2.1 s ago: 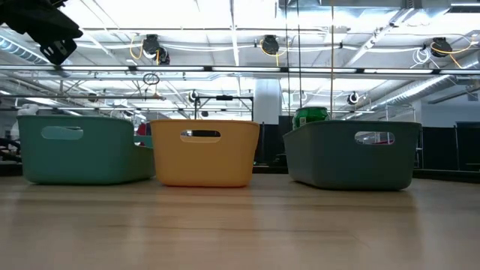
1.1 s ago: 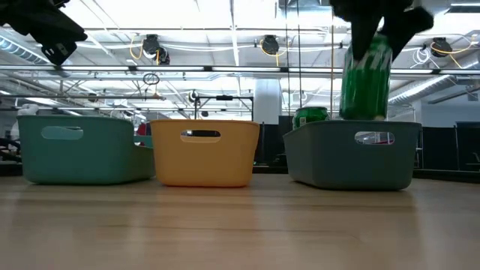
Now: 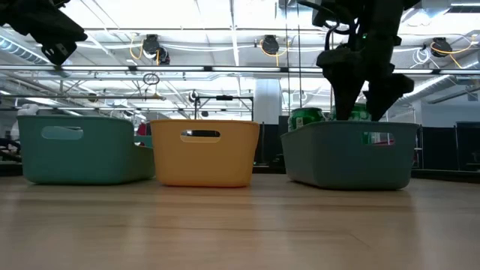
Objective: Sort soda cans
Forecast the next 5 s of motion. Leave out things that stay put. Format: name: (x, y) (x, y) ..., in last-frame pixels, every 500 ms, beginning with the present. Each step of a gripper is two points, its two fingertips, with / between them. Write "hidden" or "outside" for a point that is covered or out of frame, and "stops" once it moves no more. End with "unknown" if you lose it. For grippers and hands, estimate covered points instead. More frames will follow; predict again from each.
green Sprite can: hidden hidden hidden hidden hidden hidden hidden hidden hidden (388, 32) (341, 83)
robot's right gripper: (340, 124)/(366, 131) (341, 96)/(368, 108) (401, 42)/(449, 62) outside (468, 5)/outside outside (474, 5)/outside outside outside (366, 4)/(419, 16) (325, 65)/(361, 72)

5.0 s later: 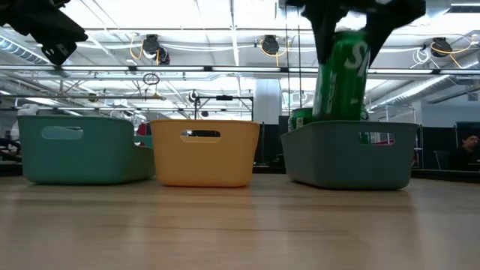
green Sprite can: (341, 83) (336, 120) (334, 137) stops
robot's left gripper: (88, 39)/(85, 34) (88, 39)/(85, 35) (88, 39)/(85, 35) (89, 38)/(86, 33) (89, 38)/(86, 33) (89, 38)/(86, 33) (93, 42)/(89, 33) (98, 57)/(83, 31) (99, 55)/(87, 21) (106, 64)/(111, 42) (98, 52)/(115, 30)
robot's right gripper: (325, 65)/(361, 72) (314, 107)/(353, 112) (305, 98)/(346, 106) (324, 46)/(366, 54) (360, 26)/(410, 34) (378, 5)/(437, 18) (384, 12)/(451, 24) (375, 10)/(444, 26) (374, 10)/(442, 26) (374, 12)/(434, 29) (385, 18)/(440, 31)

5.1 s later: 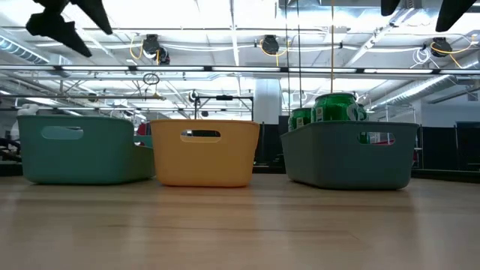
slim silver and blue can: (157, 142) (157, 142) (157, 142) (157, 142) (157, 142) (157, 142) (157, 142) (157, 142) (157, 142) (157, 142) (146, 120)
robot's left gripper: (92, 56)/(111, 35) (82, 63)/(106, 43) (89, 61)/(114, 40) (89, 61)/(114, 40) (89, 62)/(112, 42) (100, 70)/(125, 59) (140, 95)/(160, 87) (147, 115)/(166, 111) (148, 123)/(167, 121) (148, 127)/(164, 126) (145, 122)/(158, 121)
robot's right gripper: (388, 18)/(441, 31) (403, 14)/(447, 28) (402, 41)/(437, 66) (393, 66)/(425, 100) (391, 68)/(421, 101) (387, 66)/(418, 99) (376, 73)/(407, 103) (369, 77)/(402, 105) stops

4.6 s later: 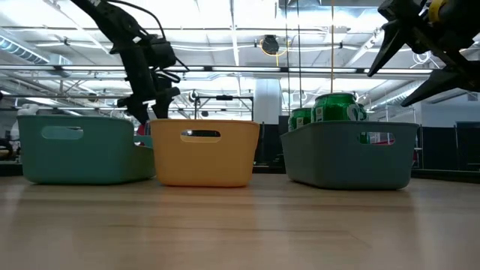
slim silver and blue can: (157, 142) (143, 115) (129, 88) (122, 75) (111, 109) (105, 131) (105, 137) (107, 137) stops
robot's left gripper: (149, 127)/(164, 126) (142, 117)/(155, 116) (121, 72)/(136, 65) (115, 60)/(131, 48) (104, 82)/(122, 76) (97, 110)/(117, 107) (100, 109)/(120, 105) (99, 109)/(122, 105) (98, 102)/(123, 93) (85, 80)/(104, 75) (97, 65)/(109, 63)
robot's right gripper: (368, 78)/(401, 106) (368, 78)/(401, 106) (369, 78)/(401, 106) (359, 65)/(388, 97) (363, 66)/(396, 104) (368, 61)/(403, 102) (368, 61)/(403, 102) (368, 61)/(403, 102) (371, 61)/(406, 103) (366, 49)/(401, 91) outside

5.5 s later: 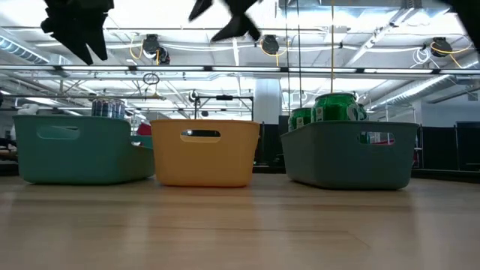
white, yellow and blue can: hidden hidden hidden hidden hidden (226, 79) (214, 97) (210, 113) (209, 127) (207, 142) (207, 142)
robot's left gripper: (92, 64)/(106, 60) (87, 61)/(101, 54) (86, 62)/(100, 55) (86, 62)/(100, 55) (86, 62)/(100, 55) (87, 62)/(101, 54) (91, 60)/(105, 52) stops
robot's right gripper: (190, 21)/(211, 41) (167, 98)/(188, 106) (162, 122)/(183, 125) (161, 137)/(182, 139) (166, 133)/(184, 136) (203, 64)/(222, 69) (200, 84)/(223, 91) (192, 108)/(217, 114) (190, 117)/(220, 123) (190, 105)/(218, 111) (236, 34)/(261, 52)

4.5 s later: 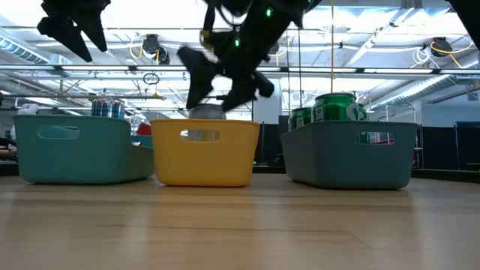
slim silver and blue can: hidden hidden hidden hidden hidden hidden hidden hidden hidden (81, 52) (106, 81)
robot's left gripper: (91, 61)/(105, 52) (88, 62)/(106, 49) (92, 62)/(121, 39) (12, 29)/outside outside outside outside outside outside (39, 28)/(66, 8) (108, 72)/(125, 59)
robot's right gripper: (190, 105)/(218, 111) (236, 34)/(261, 52) (378, 17)/(393, 35) outside outside outside outside outside outside outside outside

